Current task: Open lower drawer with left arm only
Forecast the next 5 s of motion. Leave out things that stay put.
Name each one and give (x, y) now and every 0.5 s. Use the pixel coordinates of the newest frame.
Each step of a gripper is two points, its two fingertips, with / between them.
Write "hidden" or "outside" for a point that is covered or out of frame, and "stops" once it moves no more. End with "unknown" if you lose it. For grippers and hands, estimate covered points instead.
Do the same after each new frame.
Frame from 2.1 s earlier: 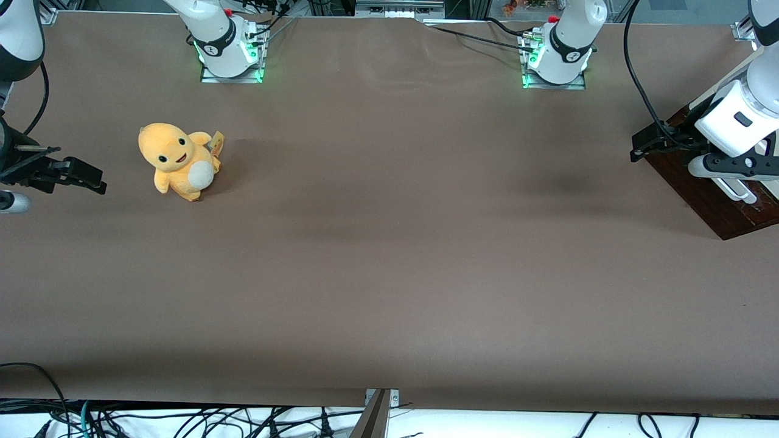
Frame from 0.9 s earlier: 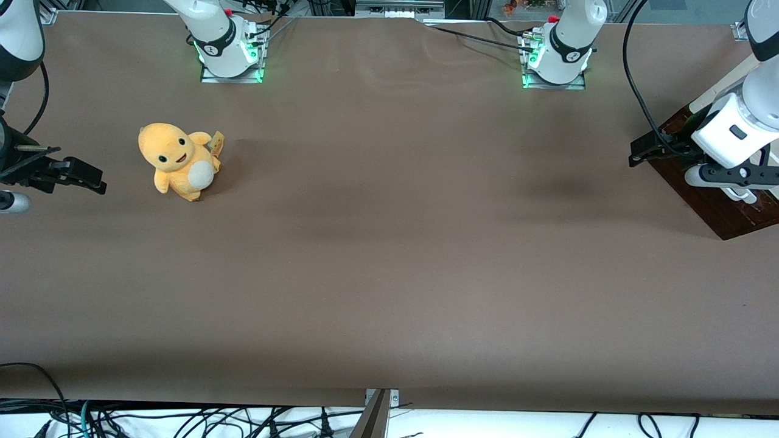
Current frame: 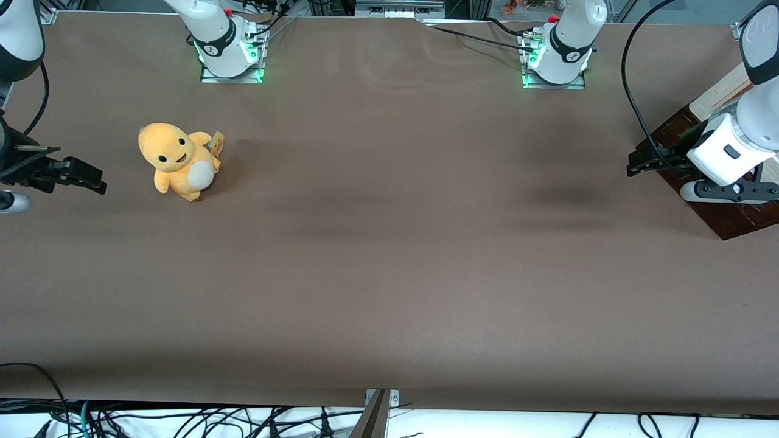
gripper: (629, 172)/(674, 174) (647, 186)/(696, 184) (661, 191)/(709, 176) (652, 193)/(684, 171) (664, 189)/(694, 171) (676, 186)/(705, 170) (692, 172)/(722, 157) (705, 171)/(723, 161) (708, 174)/(722, 166) (710, 174)/(717, 169) (707, 175)/(713, 172)

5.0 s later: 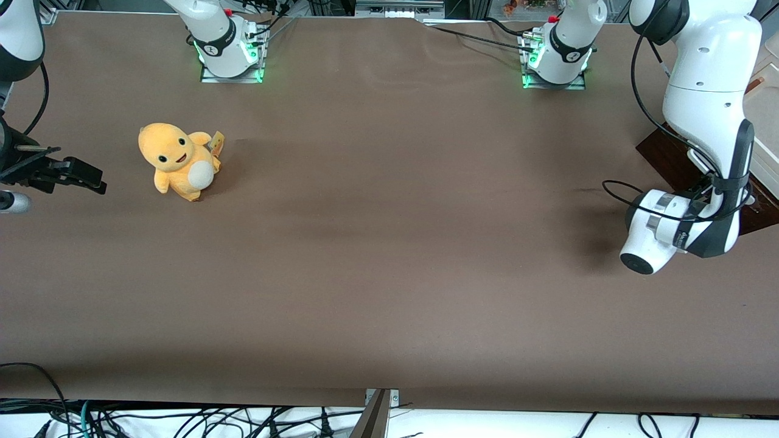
lower wooden drawer with white handle: (739, 161) (738, 161) (734, 165) (724, 172) (718, 176) stops
gripper: (707, 175)/(713, 172) (707, 176)/(713, 172) (705, 178)/(710, 174) (687, 189)/(692, 186) (686, 190)/(691, 187) (681, 194)/(696, 185) (670, 200)/(702, 186) (643, 205)/(682, 189) (623, 204)/(666, 187) (615, 183)/(661, 171) (621, 178)/(668, 181)

